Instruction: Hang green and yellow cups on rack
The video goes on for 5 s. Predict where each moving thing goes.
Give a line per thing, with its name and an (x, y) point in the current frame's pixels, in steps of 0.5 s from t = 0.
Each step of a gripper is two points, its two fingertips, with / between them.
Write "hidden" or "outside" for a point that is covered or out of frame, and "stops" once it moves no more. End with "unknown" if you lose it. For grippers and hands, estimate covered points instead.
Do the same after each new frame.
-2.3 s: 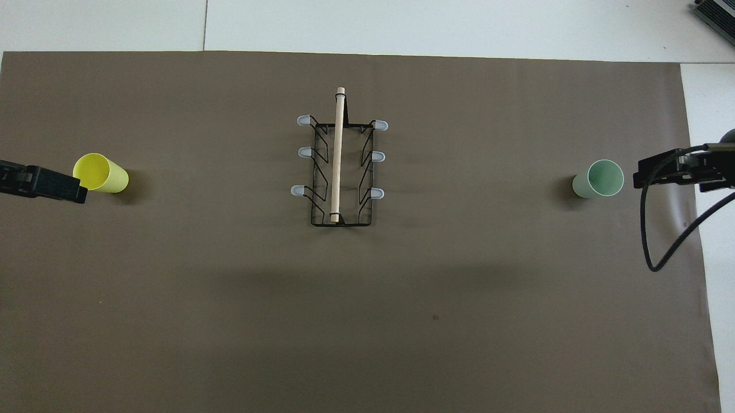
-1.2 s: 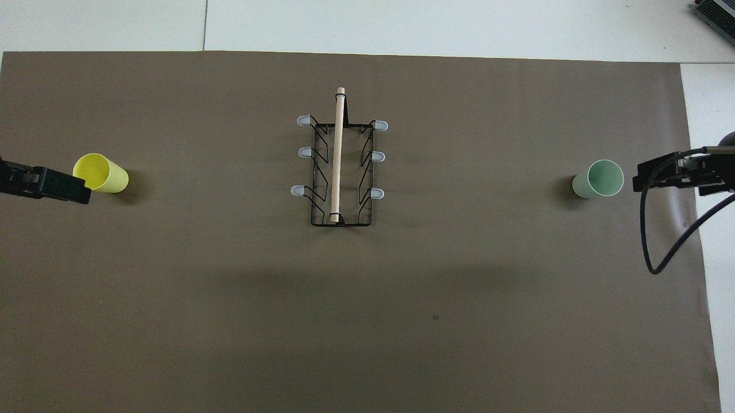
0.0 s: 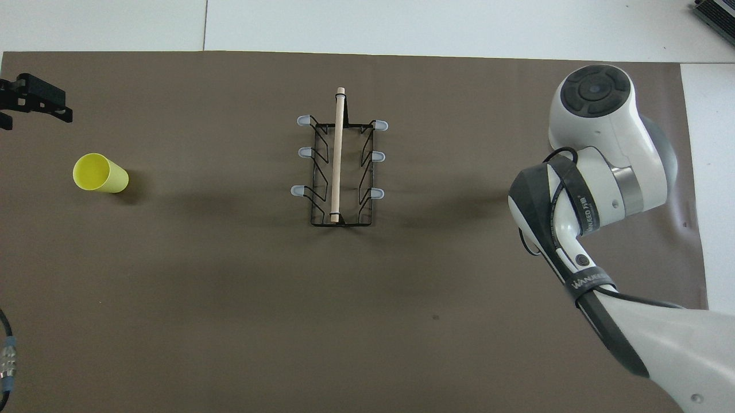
green cup: hidden (598, 179) (598, 179) (598, 179) (598, 179) (599, 179) (604, 177) (608, 173) (610, 166) (589, 160) (567, 149)
robot's left gripper: (65, 114)/(9, 122) (54, 108)/(8, 131) (63, 107)/(34, 141) (64, 124)/(54, 165) (68, 148)/(74, 187) (69, 168)/(82, 205) (90, 167)/(104, 202) (102, 161)/(119, 195) (103, 159)/(120, 193) (113, 160)/(127, 187) (117, 157)/(129, 181)
robot's right gripper: (595, 156)/(553, 183) (581, 161)/(568, 203) (578, 166)/(580, 208) (587, 166)/(592, 206) (588, 161)/(596, 200) (592, 156)/(602, 195) (596, 155)/(606, 193) (600, 159)/(606, 187) (610, 151)/(605, 182) (604, 150)/(589, 179) (574, 142)/(553, 168)

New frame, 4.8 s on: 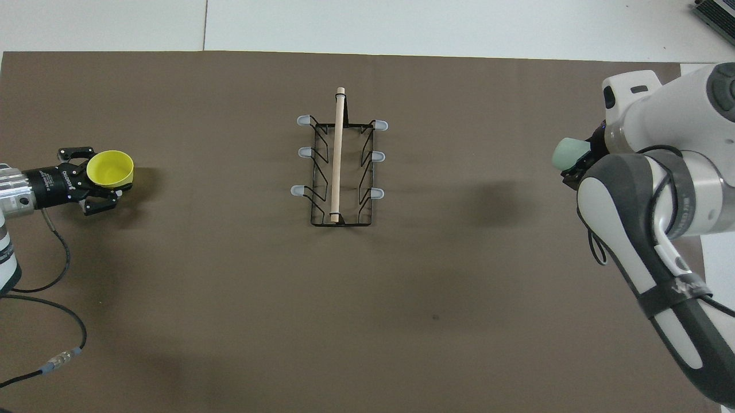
yellow cup: (110, 170) (97, 158) (72, 143) (85, 140) (116, 140) (162, 151) (194, 150) (228, 151) (248, 163) (259, 168) (275, 175)
green cup: (577, 156) (554, 138) (536, 123) (483, 140) (427, 156) (392, 165) (376, 172) (376, 172) (375, 176) (375, 180) (377, 184)
robot's left gripper: (118, 159)/(130, 183) (102, 143)/(116, 168) (75, 127)/(88, 157) (95, 119)/(98, 153) (117, 111)/(113, 146) (163, 122)/(151, 154) (197, 126)/(178, 155) (234, 131)/(210, 157) (261, 145)/(235, 169) (271, 147)/(245, 170) (283, 154)/(258, 176)
robot's right gripper: (586, 146)/(567, 173) (560, 132)/(538, 155) (534, 112)/(514, 135) (492, 124)/(473, 148) (414, 149)/(391, 172) (393, 149)/(370, 172) (376, 153)/(355, 179) (376, 154)/(355, 179) (376, 159)/(355, 183) (378, 165)/(357, 188) (380, 169)/(358, 194)

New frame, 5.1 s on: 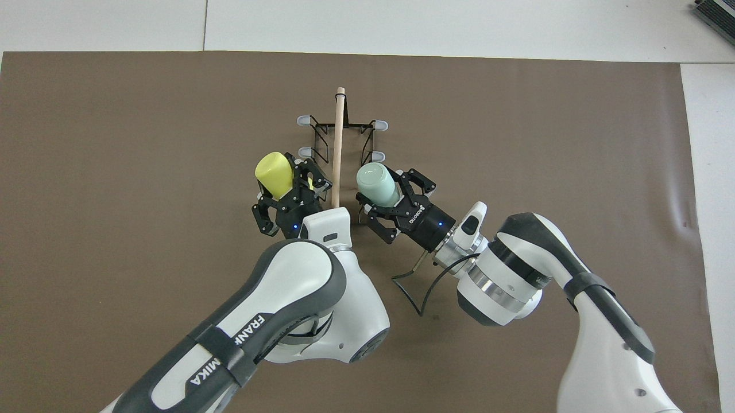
yellow cup: (278, 177) (290, 185) (294, 188) (301, 193) (302, 194) hidden (305, 198) stops
green cup: (377, 185) (371, 195) (369, 195) (373, 197) stops
robot's left gripper: (287, 155)/(262, 178) (300, 163)/(276, 185) (302, 166)/(278, 188) (309, 165)/(277, 194) (305, 163)/(268, 194) (283, 159)/(237, 180) (245, 155)/(190, 159) (186, 160)/(126, 156) (135, 170)/(76, 163) (93, 185)/(31, 178) (76, 190)/(12, 185)
robot's right gripper: (381, 169)/(358, 194) (387, 166)/(359, 198) (427, 149)/(397, 183) (490, 143)/(464, 182) (586, 147)/(570, 191) (664, 126)/(649, 175) (658, 115)/(628, 160) (611, 137)/(564, 165) (689, 190)/(627, 198) (734, 207)/(671, 207) (719, 199)/(654, 204)

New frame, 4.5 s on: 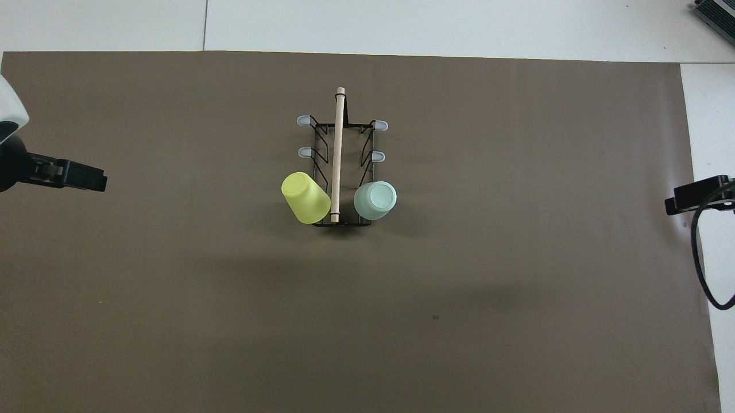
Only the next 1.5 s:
robot's left gripper: (98, 183)/(36, 175) (77, 191)/(13, 185) (70, 185)/(6, 179) (71, 189)/(7, 184)
robot's right gripper: outside/(672, 207) (723, 199)/(658, 203) (711, 202)/(647, 207) (710, 202)/(647, 207)

